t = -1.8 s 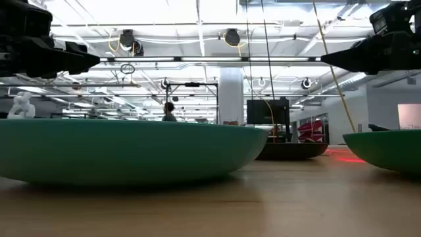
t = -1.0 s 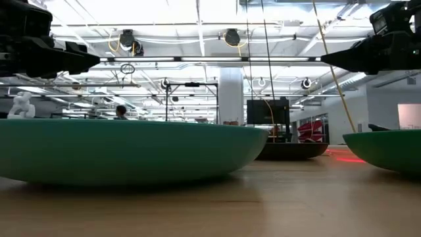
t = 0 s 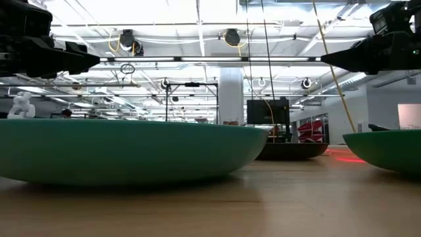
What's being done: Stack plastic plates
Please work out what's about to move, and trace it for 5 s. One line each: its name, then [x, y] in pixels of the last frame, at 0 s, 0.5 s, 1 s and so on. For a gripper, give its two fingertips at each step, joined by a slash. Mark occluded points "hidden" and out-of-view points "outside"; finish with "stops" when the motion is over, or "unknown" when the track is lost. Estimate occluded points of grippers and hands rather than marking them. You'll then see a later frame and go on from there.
robot's left gripper: [99, 60]/[83, 60] [99, 60]/[83, 60] [99, 60]/[83, 60] [99, 60]/[83, 60] [99, 60]/[83, 60] [99, 46]/[83, 46] outside outside [129, 44]/[125, 25] [75, 90]/[84, 66] [91, 84]/[99, 57]
robot's right gripper: [324, 66]/[324, 66] [324, 66]/[324, 66] [324, 66]/[324, 66] [324, 64]/[323, 63] [324, 62]/[323, 62] [323, 33]/[323, 34] [312, 11]/[312, 11] [304, 4]/[304, 4] stops

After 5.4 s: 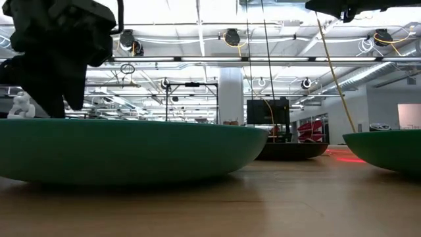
teal plate: [121, 151] [121, 151] [120, 151] [120, 151] [139, 122] [167, 67] [187, 64] [199, 86] [201, 114] [202, 129] [205, 138]
robot's left gripper: [63, 119]/[79, 108] [60, 131]/[73, 127] [62, 160]/[75, 158] [66, 157]/[68, 156] [93, 109]/[94, 109] [141, 50]/[141, 49] [169, 46]/[169, 45] [176, 73]/[176, 73] [177, 107]/[178, 107] [178, 110]/[178, 110] [180, 109]/[183, 108]
robot's right gripper: [304, 5]/[304, 5] [304, 5]/[304, 5] [304, 5]/[304, 5] [304, 5]/[304, 5] [304, 6]/[304, 6] [304, 15]/[304, 15] [305, 31]/[305, 32] stops

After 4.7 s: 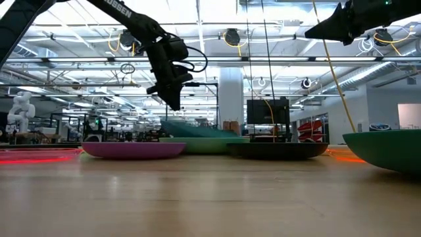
teal plate: [203, 134] [206, 142] stops
dark green plate: [407, 152] [407, 152] [407, 152] [407, 152] [407, 152] [407, 152] [407, 152] [408, 152] [408, 151] [404, 151] [368, 100]
robot's left gripper: [176, 110]/[179, 110] [190, 106]/[193, 104] [236, 64]/[237, 61] [228, 41]/[227, 36] outside [187, 21]/[186, 18] [171, 37]/[172, 36] [170, 38]/[171, 38] [167, 41]/[168, 40] [168, 41]/[168, 40] [169, 38]/[170, 37]
robot's right gripper: [305, 34]/[305, 34] [305, 36]/[306, 36] [307, 41]/[307, 41] [294, 39]/[294, 40] [329, 61]/[329, 63] outside [406, 126]/[385, 128] [375, 122]/[358, 123] [369, 140]/[350, 139] [373, 146]/[365, 147] [356, 104]/[355, 104]

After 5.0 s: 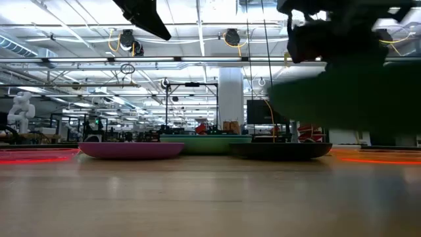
dark green plate: [368, 100] [245, 46] [192, 93] [197, 110] [203, 127] [206, 138] stops
robot's left gripper: [169, 38]/[170, 37] [151, 14]/[151, 12] [138, 7]/[138, 4] [136, 11]/[136, 9] [135, 12]/[135, 9] [134, 17]/[134, 15] [132, 41]/[132, 39] [131, 63]/[132, 62] [113, 104]/[117, 104] [104, 129]/[108, 130] [108, 134]/[111, 134]
robot's right gripper: [356, 104]/[355, 104] [264, 74]/[264, 74] [227, 98]/[227, 98] [231, 120]/[231, 120] [236, 122]/[238, 123] [238, 121]/[243, 123] [239, 95]/[241, 97] [248, 68]/[248, 71] [269, 62]/[267, 66] [269, 72]/[267, 75] [272, 74]/[270, 77]

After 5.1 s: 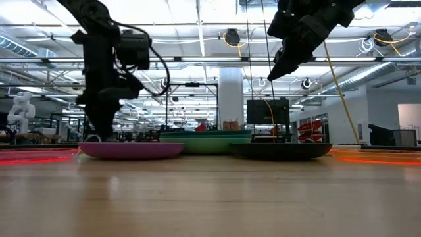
purple plate: [131, 150] [134, 150] [134, 150] [134, 150] [134, 150] [134, 150] [134, 150] [134, 150] [134, 150] [134, 145] [135, 138]
robot's left gripper: [102, 138]/[105, 138] [106, 141]/[110, 141] [105, 141]/[108, 141] [108, 139]/[112, 140] [110, 139]/[114, 140] [110, 137]/[114, 138] [116, 129]/[116, 129] [106, 137]/[112, 138] [104, 146]/[110, 147] [110, 146]/[113, 147] [116, 138]/[116, 138]

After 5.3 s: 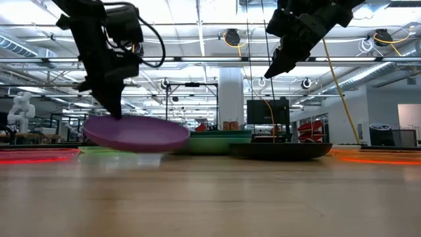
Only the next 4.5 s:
purple plate: [136, 134] [167, 101] [189, 92] [198, 113] [202, 120] [200, 126] hidden hidden hidden hidden
robot's left gripper: [120, 117]/[120, 117] [147, 80]/[147, 80] [170, 82]/[170, 82] [176, 104]/[176, 104] [180, 107]/[181, 107] [181, 107]/[183, 107] [185, 109]/[189, 109] [193, 92]/[196, 91] [178, 66]/[179, 65] [162, 34]/[162, 31]
robot's right gripper: [269, 72]/[268, 75] [269, 72]/[268, 75] [270, 72]/[268, 75] [272, 73]/[270, 76] [271, 73]/[269, 76] [271, 73]/[269, 76] [271, 73]/[269, 76] [272, 73]/[271, 77] [268, 70]/[268, 76] [272, 81]/[271, 86]

